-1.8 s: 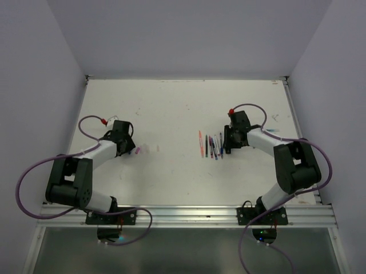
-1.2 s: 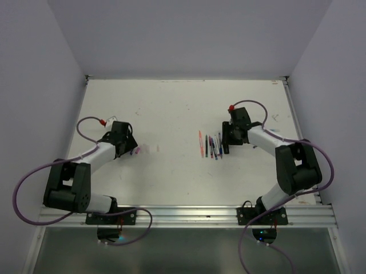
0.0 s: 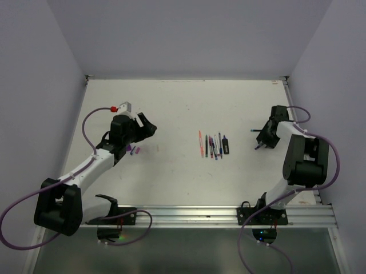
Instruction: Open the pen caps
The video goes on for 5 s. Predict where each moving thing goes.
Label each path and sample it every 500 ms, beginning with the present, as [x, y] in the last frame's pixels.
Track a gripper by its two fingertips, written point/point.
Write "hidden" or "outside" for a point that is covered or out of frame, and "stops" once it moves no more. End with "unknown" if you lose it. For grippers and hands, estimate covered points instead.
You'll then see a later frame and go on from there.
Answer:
dark purple pen: [262, 144] [263, 150] [229, 149] [193, 150] [183, 155] [181, 156] [180, 157] [184, 161] [206, 159] [231, 142] [230, 143]
clear cap of purple pen: hidden hidden [200, 131] [187, 137] [177, 142] [174, 144] hidden hidden [150, 124] hidden hidden
robot's left gripper: [142, 132]/[155, 127] [142, 132]/[155, 127] [156, 130]/[165, 128] [169, 135]/[176, 134] [178, 141]/[182, 139] [181, 138]/[181, 138] [181, 139]/[182, 139] [167, 121]/[168, 121] [141, 129]/[142, 128] [119, 146]/[120, 145] [119, 148]/[120, 147]
robot's right gripper: [260, 143]/[266, 146] [264, 149]/[264, 149] [232, 141]/[232, 141] [191, 156]/[191, 156] [183, 154]/[183, 154] [181, 157]/[181, 157] [177, 158]/[179, 157] [178, 170]/[178, 170] [209, 146]/[210, 146] [231, 140]/[232, 140] [229, 143]/[230, 143]

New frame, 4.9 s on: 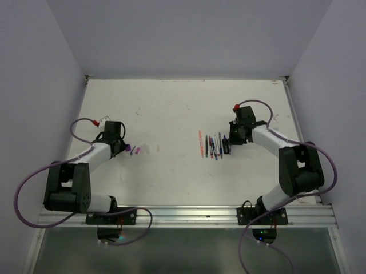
teal pen: [264, 130] [264, 130] [264, 130] hidden [264, 130] [263, 130] [241, 132] [197, 141] [181, 155] [179, 155] [178, 157]
clear cap of teal pen: [274, 129] [274, 129] [274, 129] hidden [274, 129] [274, 129] hidden [192, 130] [175, 145] [174, 143] hidden
robot's left gripper: [119, 148]/[120, 147] [118, 147]/[123, 144] [118, 146]/[124, 143] [118, 132]/[127, 126] [136, 129]/[145, 125] [139, 129]/[148, 125] [149, 131]/[157, 128] [161, 132]/[169, 129] [170, 138]/[178, 136] [179, 138]/[179, 138] [178, 140]/[179, 140]
robot's right gripper: [229, 143]/[230, 143] [228, 144]/[229, 144] [227, 143]/[232, 143] [249, 126]/[257, 129] [253, 127]/[260, 131] [255, 130]/[257, 131] [248, 132]/[248, 132] [197, 160]/[197, 160] [187, 165]/[187, 165] [184, 165]/[186, 164] [177, 157]/[178, 156]

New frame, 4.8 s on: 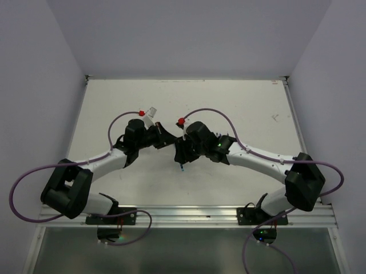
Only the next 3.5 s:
teal pen: [178, 158] [181, 156] [200, 149] [216, 146] [229, 144] [235, 144] [231, 144] [231, 144]
robot's left gripper: [179, 140]/[179, 139] [175, 139]/[175, 139] [156, 117]/[157, 116] [117, 144]/[118, 143] [113, 152]/[114, 151] [114, 146]/[115, 145] [115, 144]/[121, 140] [107, 147]/[123, 136]
robot's right gripper: [175, 159]/[182, 156] [176, 158]/[176, 158] [191, 168]/[191, 168] [232, 135]/[232, 135] [236, 139]/[237, 139] [234, 142]/[235, 142] [231, 142]/[237, 143] [229, 132]/[247, 135]

